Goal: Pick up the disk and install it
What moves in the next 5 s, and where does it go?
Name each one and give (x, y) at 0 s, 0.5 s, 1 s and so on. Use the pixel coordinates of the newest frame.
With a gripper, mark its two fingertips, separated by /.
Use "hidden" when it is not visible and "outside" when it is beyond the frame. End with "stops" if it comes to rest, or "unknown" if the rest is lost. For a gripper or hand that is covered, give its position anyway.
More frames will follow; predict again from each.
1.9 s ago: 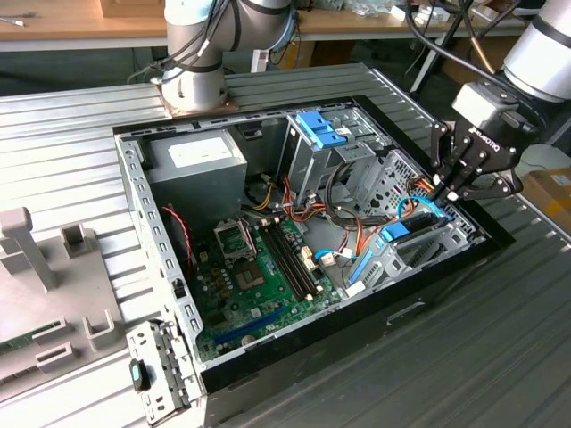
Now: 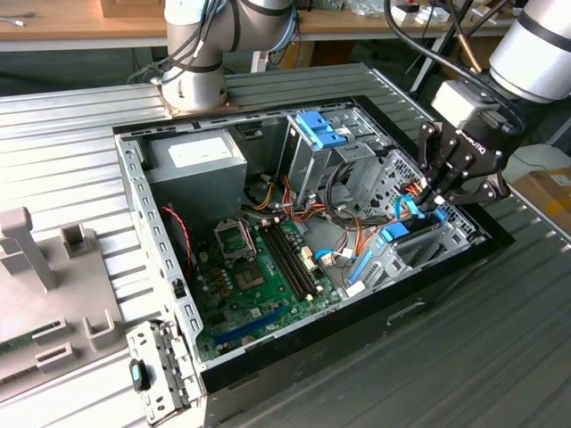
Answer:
blue SATA cable: (408, 206) (405, 208) (403, 210) (404, 211) (404, 211) (405, 211) (410, 209) (411, 212) (412, 215) stops

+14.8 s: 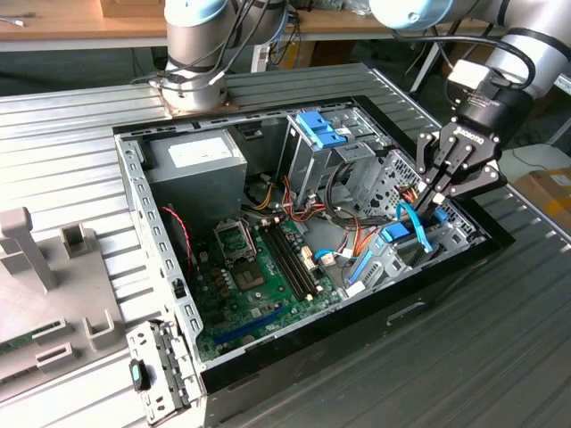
blue SATA cable: (414, 221) (417, 224) (419, 225) (420, 225) (418, 223) (419, 221) (422, 217) stops
multicoloured power cable: (409, 196) (411, 197) (411, 199) (411, 201) (409, 200) (410, 201) (413, 202) (416, 205) (420, 208) (423, 210) (425, 211)
gripper: (421, 211)/(425, 213) (424, 213)/(427, 216) (428, 214)/(432, 216) (429, 214)/(433, 216) (424, 211)/(439, 219) (425, 209)/(440, 217) (428, 206)/(443, 214) (433, 199)/(449, 207) (430, 196)/(446, 205) (427, 191)/(443, 201) (424, 187)/(438, 198)

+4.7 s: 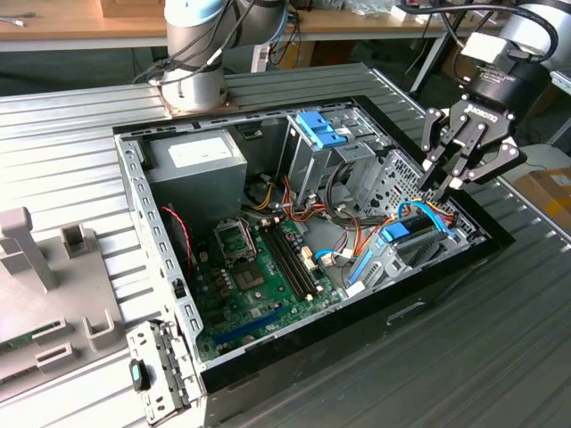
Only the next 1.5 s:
gripper: (426, 189)/(441, 199) (421, 185)/(435, 196) (411, 176)/(423, 188) (408, 170)/(419, 183)

